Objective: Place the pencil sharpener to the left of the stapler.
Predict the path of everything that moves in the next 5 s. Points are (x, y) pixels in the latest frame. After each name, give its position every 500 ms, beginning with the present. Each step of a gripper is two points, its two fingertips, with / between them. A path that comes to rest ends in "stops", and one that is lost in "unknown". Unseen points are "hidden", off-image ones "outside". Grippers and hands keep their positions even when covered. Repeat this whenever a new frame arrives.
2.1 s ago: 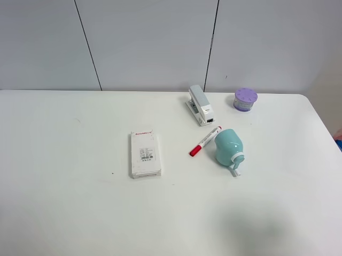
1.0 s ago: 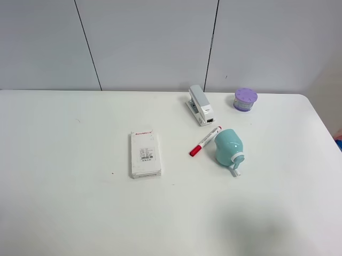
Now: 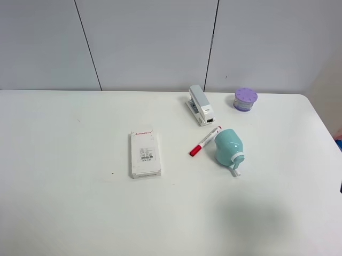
teal pencil sharpener: (229, 149) (229, 149) (229, 149) (229, 149) (229, 149) (229, 149) (229, 149) (229, 149) (229, 149) (232, 147) (227, 124)
black robot gripper: outside outside outside (213, 149)/(248, 139) (212, 154)/(247, 144) (212, 159)/(246, 150) (212, 161)/(246, 152) (210, 162)/(245, 153) (213, 160)/(243, 152) (218, 157)/(244, 150) (213, 135)/(241, 126)

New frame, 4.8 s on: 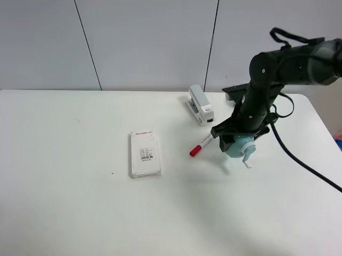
teal pencil sharpener: (238, 141) (204, 87) (181, 64) (174, 84) (168, 105) (168, 108) (168, 112) (168, 113) (165, 112) stops
black robot gripper: (223, 152)/(251, 143) (190, 98)/(218, 89) (167, 73)/(195, 65) (163, 93)/(188, 86) (158, 113)/(180, 107) (158, 116)/(180, 110) (158, 119)/(180, 113) (157, 121)/(180, 115) (155, 116)/(181, 109) (163, 75)/(191, 65) (202, 36)/(224, 24)

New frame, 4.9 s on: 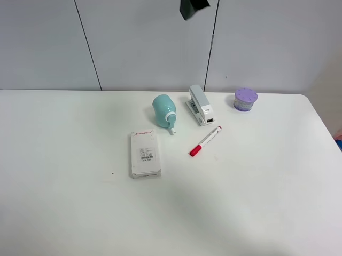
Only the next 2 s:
black robot gripper: (185, 20)/(209, 6) (286, 115)/(301, 111) outside outside outside

